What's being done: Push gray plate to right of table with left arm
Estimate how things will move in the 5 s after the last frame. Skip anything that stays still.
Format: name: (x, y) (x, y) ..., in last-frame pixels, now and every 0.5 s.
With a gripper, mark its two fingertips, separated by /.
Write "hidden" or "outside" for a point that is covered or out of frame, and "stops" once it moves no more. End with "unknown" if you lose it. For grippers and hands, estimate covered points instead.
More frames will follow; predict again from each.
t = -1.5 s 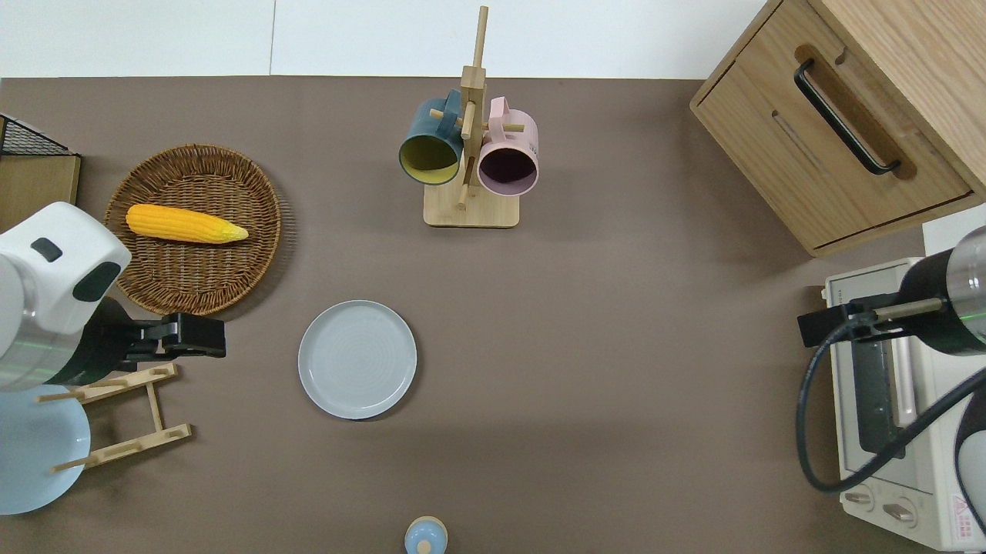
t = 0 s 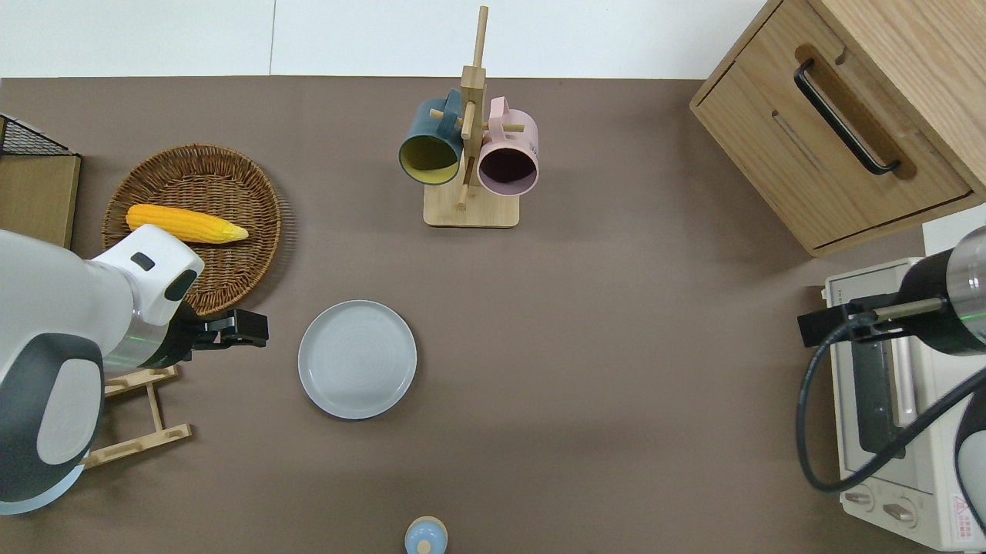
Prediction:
gray plate: (357, 359) (357, 359) (357, 359) (357, 359) (357, 359) (358, 359) (366, 358) (374, 357) (397, 359) (444, 364) (495, 371)
robot's left gripper: (260, 339)/(191, 353) (266, 339)/(201, 352) (280, 344)/(219, 356) (291, 348)/(233, 360) (315, 356)/(263, 365) (318, 361)/(275, 368) (304, 367)/(301, 367) (312, 366)/(310, 367) (356, 373)/(354, 373) (423, 385)/(422, 385) (480, 397)/(478, 397)

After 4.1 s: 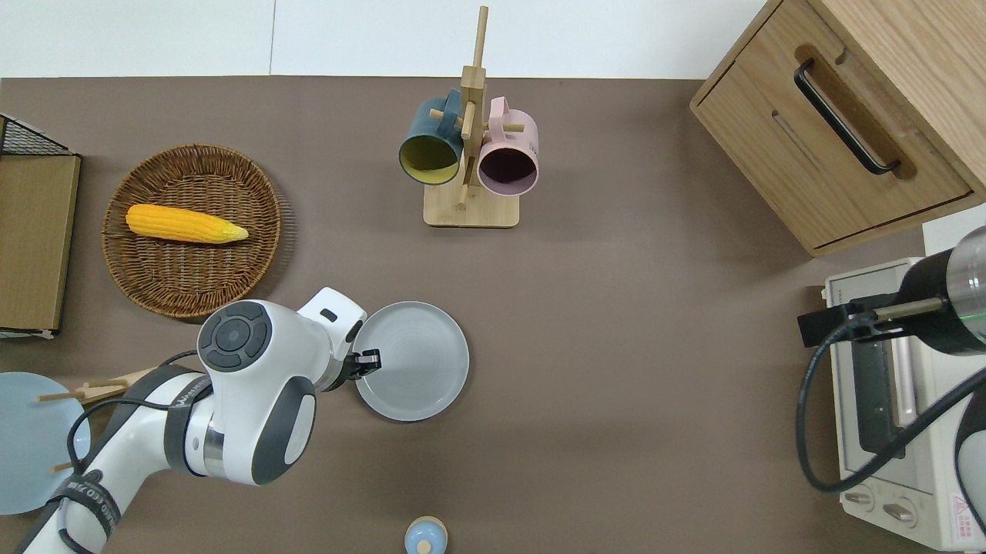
gray plate: (410, 360) (456, 365) (509, 373) (557, 379) (580, 380) stops
robot's left gripper: (370, 374)/(369, 375) (438, 388)/(436, 389) (490, 400)/(488, 400) (511, 401)/(509, 402) (536, 403)/(525, 408) (538, 387)/(491, 404) (454, 358)/(396, 369) (332, 332)/(267, 342) (261, 313)/(187, 328) (197, 316)/(113, 335) (185, 330)/(97, 350)

